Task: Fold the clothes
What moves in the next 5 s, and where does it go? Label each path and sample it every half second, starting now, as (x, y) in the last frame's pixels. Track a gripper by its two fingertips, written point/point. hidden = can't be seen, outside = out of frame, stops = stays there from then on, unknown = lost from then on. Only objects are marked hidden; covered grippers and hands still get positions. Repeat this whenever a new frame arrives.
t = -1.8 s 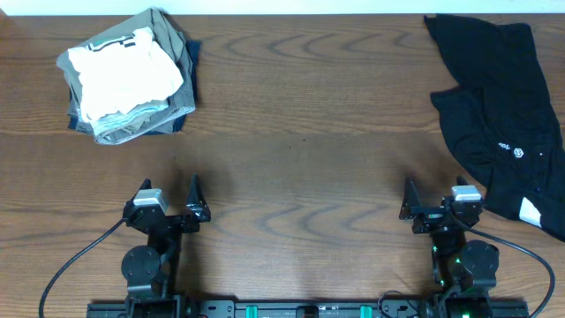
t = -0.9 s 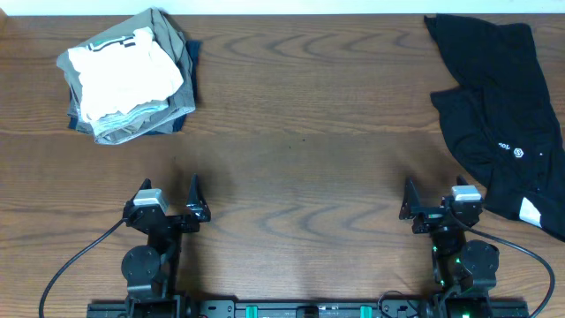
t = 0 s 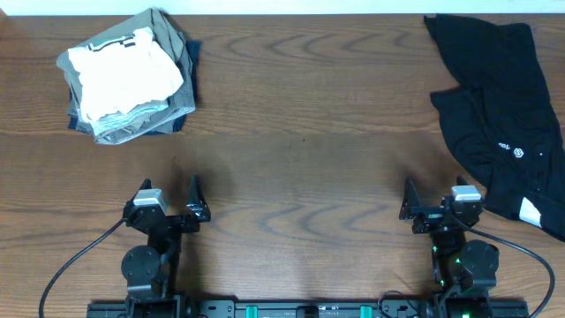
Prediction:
robot's left gripper: (151, 180)/(196, 176) (151, 180)/(196, 176) (151, 180)/(196, 176) (151, 180)/(196, 176) (151, 180)/(195, 176) (146, 172)/(192, 168) (146, 134)/(193, 128) (172, 111)/(218, 115) (190, 122)/(230, 126) (193, 126)/(232, 129) (193, 126)/(232, 129)
robot's right gripper: (409, 179)/(456, 177) (409, 179)/(456, 177) (409, 178)/(457, 177) (413, 176)/(461, 177) (418, 170)/(468, 170) (418, 165)/(469, 162) (411, 100)/(464, 93) (420, 65)/(464, 67) (422, 80)/(456, 83) (421, 102)/(453, 106) (437, 101)/(450, 103)

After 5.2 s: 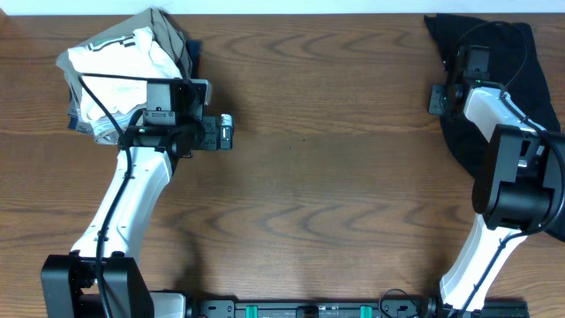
black shirt: (505, 120) (501, 120) (467, 117) (442, 123) (417, 130) (401, 133) (401, 133) (401, 133) (401, 133) (401, 133) (396, 131)
robot's left gripper: (192, 124)/(232, 127) (192, 113)/(232, 117) (192, 108)/(232, 111) (192, 108)/(232, 111) (192, 108)/(232, 110) (211, 91)/(250, 98) (257, 75)/(293, 85) (288, 75)/(317, 94) (303, 83)/(327, 106) (312, 90)/(318, 96) (306, 76)/(307, 77)
robot's right gripper: (445, 104)/(446, 104) (448, 92)/(448, 92) (404, 62)/(404, 62) (317, 87)/(317, 87) (465, 60)/(465, 60) (510, 68)/(510, 68) (498, 66)/(498, 66) (496, 66)/(496, 66) stops

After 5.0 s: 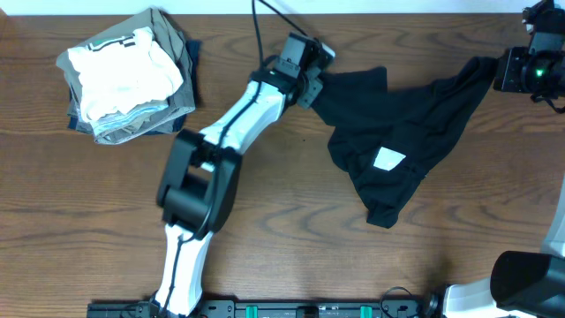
black shirt: (396, 131) (365, 108) (334, 104) (358, 133) (341, 133) (346, 157) (312, 219) (361, 147) (357, 106) (350, 89) (363, 110)
robot's left gripper: (306, 76)/(307, 77) (243, 31)/(244, 31) (174, 30)/(176, 30) (129, 66)/(131, 67) (167, 53)/(168, 53) (93, 103)/(95, 104) (110, 88)/(112, 89) (186, 44)/(188, 44) (224, 31)/(224, 31) (214, 13)/(215, 13) (170, 20)/(171, 21)
robot's right gripper: (494, 65)/(494, 65) (489, 64)/(489, 64) (525, 64)/(525, 64) outside outside outside outside outside (504, 22)/(504, 22) (512, 16)/(512, 16) outside

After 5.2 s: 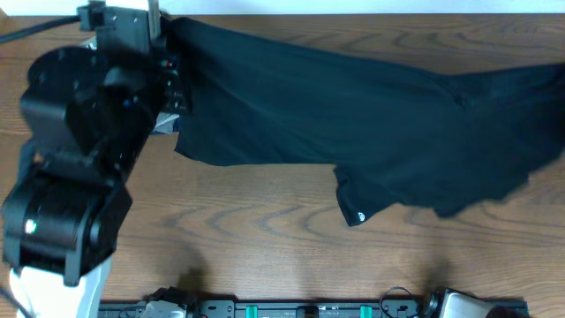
black shirt: (371, 122) (362, 117) (354, 112) (352, 109) (346, 113) stops
robot's left gripper: (166, 29)/(168, 29) (175, 36)/(176, 36) (221, 34)/(222, 34) (247, 20)/(248, 20) (236, 22)/(265, 27) (202, 50)/(242, 57) (190, 101)/(232, 110) (204, 124)/(238, 131) (218, 142)/(237, 144) (226, 142)/(226, 142) (223, 142)/(223, 142)
robot's right gripper: outside outside (546, 31)/(546, 31) (495, 9)/(495, 9) (448, 20)/(476, 21) (453, 38)/(483, 44) (421, 52)/(455, 53) (378, 70)/(403, 68) (358, 89)/(374, 87) (373, 69)/(377, 69) (423, 94)/(441, 95)

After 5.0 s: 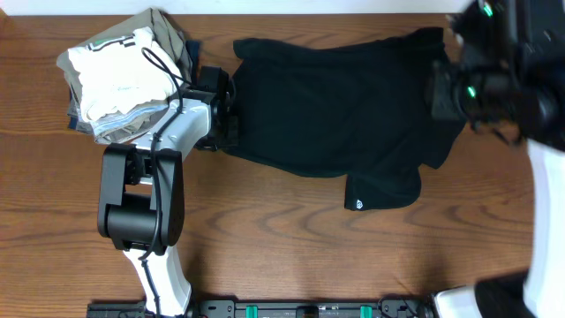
black shirt: (346, 113) (346, 113) (346, 113) (346, 113) (346, 114) (345, 110) (345, 107) (344, 121) stops
robot's left gripper: (223, 142)/(223, 142) (222, 142)/(223, 142) (222, 142)/(223, 142) (222, 142)/(223, 142) (222, 142)/(223, 142) (214, 131)/(215, 131) (211, 135)/(212, 135) (203, 150)/(204, 150) (210, 144)/(211, 144) (216, 136)/(217, 136) (222, 126)/(223, 126)
robot's right gripper: (423, 94)/(441, 95) (379, 155)/(396, 157) (340, 195)/(355, 193) (352, 203)/(367, 201) (357, 202)/(359, 202) (394, 181)/(394, 181) (460, 171)/(460, 171) (464, 187)/(464, 187) (454, 164)/(454, 164) (442, 147)/(442, 147) (438, 139)/(438, 139)

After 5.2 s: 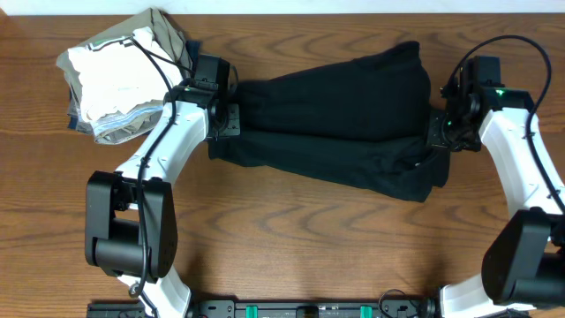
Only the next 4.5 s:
robot's left gripper: (221, 126)/(225, 126) (208, 125)/(227, 125) (202, 67)/(233, 69) (207, 82)/(231, 84) (210, 96)/(233, 97) (214, 98)/(230, 96) (221, 94)/(224, 94) (213, 95)/(226, 94) (216, 95)/(218, 94) (217, 95)/(218, 95)
robot's right gripper: (435, 141)/(435, 141) (428, 129)/(453, 134) (439, 83)/(471, 85) (428, 87)/(460, 87) stops

